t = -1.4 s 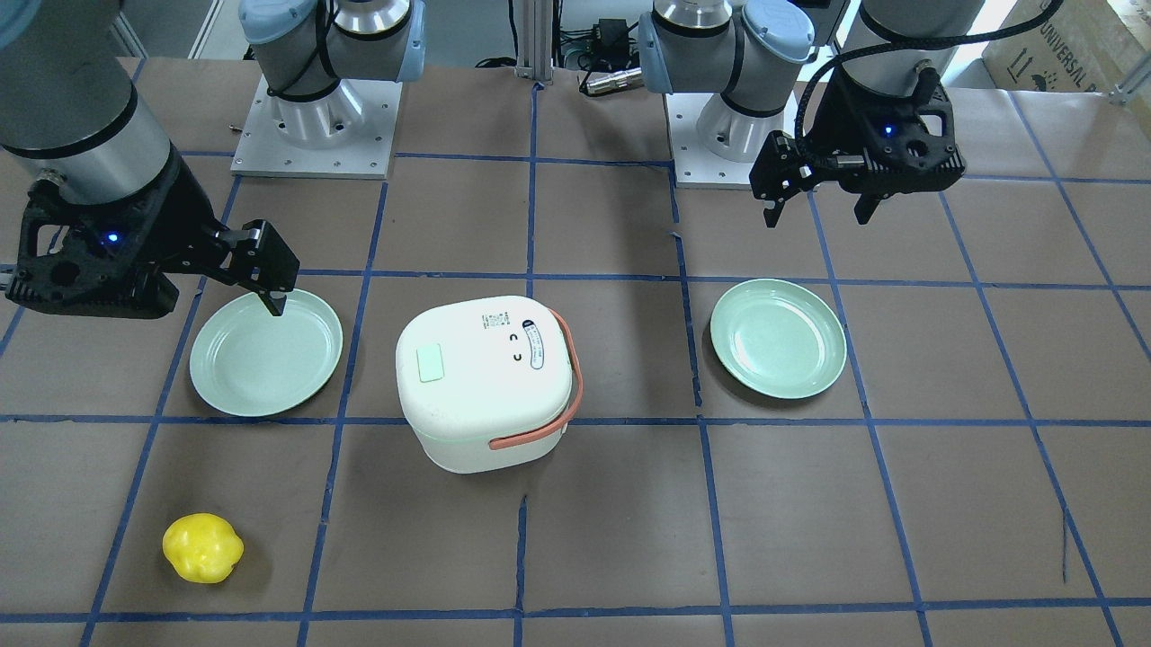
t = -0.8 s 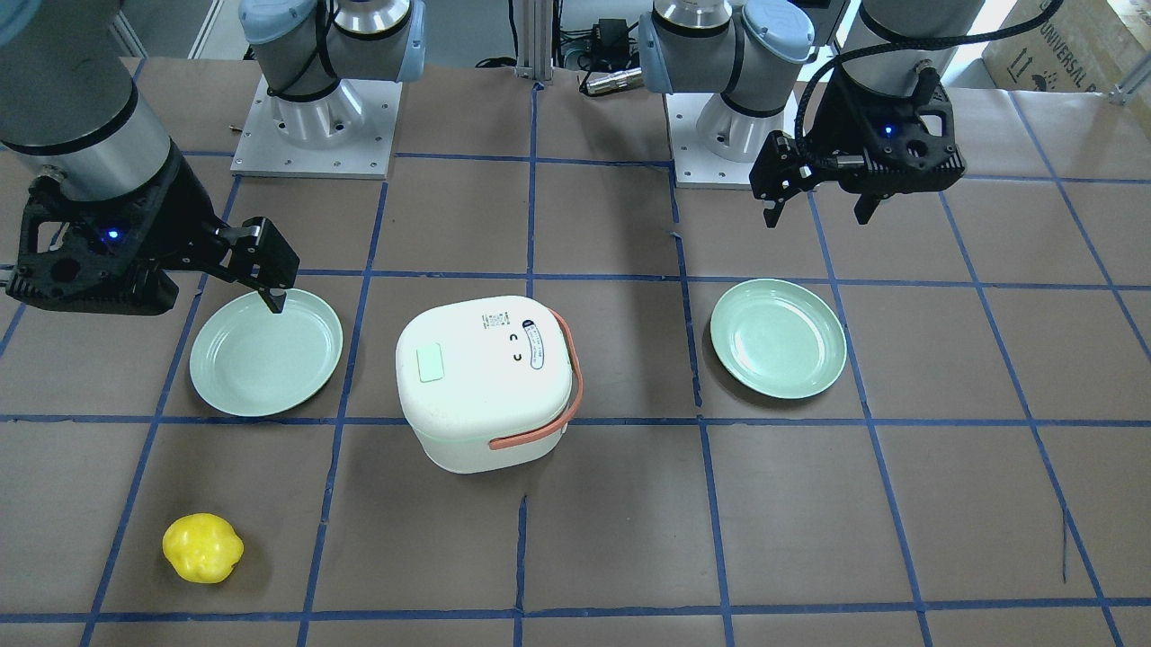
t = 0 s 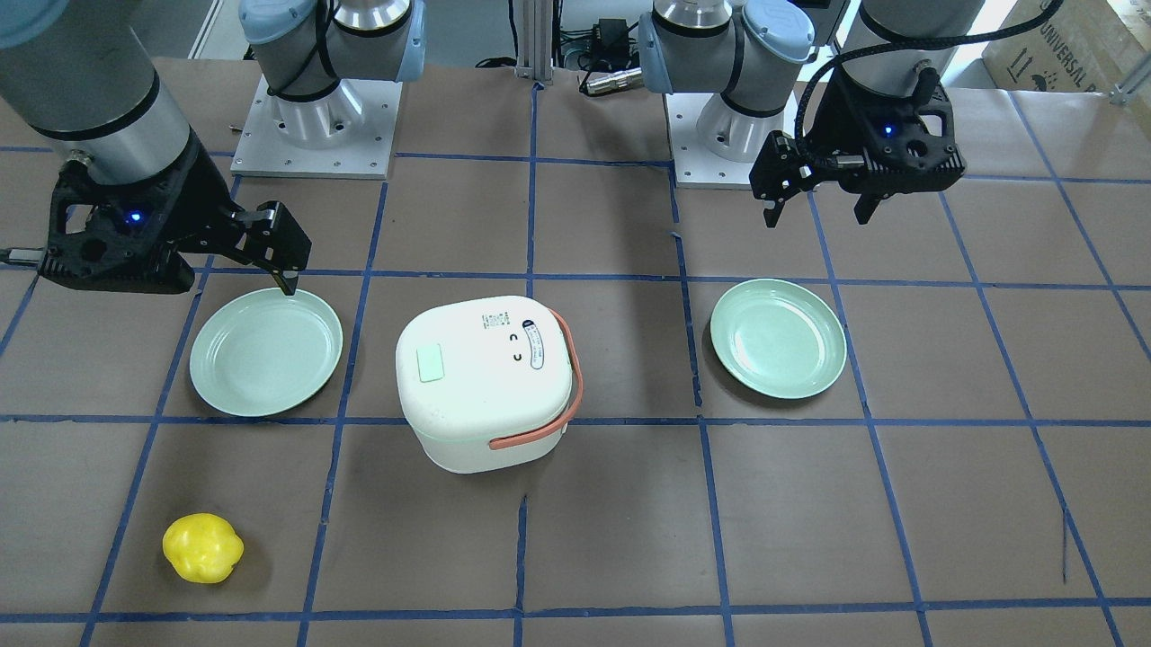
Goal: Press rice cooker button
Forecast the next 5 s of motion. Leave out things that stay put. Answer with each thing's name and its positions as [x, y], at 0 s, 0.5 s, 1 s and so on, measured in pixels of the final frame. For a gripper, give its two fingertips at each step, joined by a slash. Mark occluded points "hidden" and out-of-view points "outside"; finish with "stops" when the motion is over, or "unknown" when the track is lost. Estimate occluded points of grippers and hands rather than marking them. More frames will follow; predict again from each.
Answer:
robot's right gripper: [287, 287]/[192, 282] [289, 286]/[194, 281] [285, 289]/[203, 285] [298, 316]/[287, 316] [345, 339]/[344, 339] [389, 362]/[389, 362] [406, 378]/[405, 378] [412, 387]/[412, 387] [424, 389]/[424, 389] stops

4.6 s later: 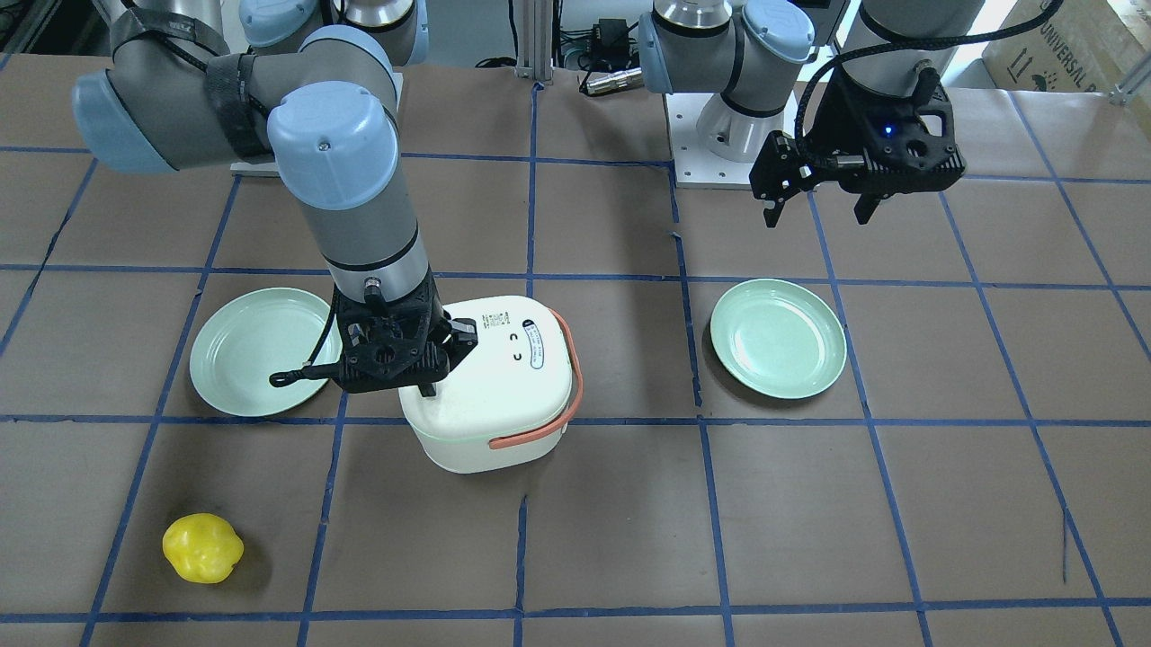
robot's right gripper: [426, 391]/[425, 391] [429, 383]/[429, 383] [428, 366]/[427, 366] [427, 363]/[427, 363] [428, 365]/[427, 365] [422, 361]/[422, 361] [431, 333]/[390, 339] [396, 322]/[300, 329] [322, 331]/[220, 333] [308, 322]/[207, 322] [308, 312]/[207, 311]

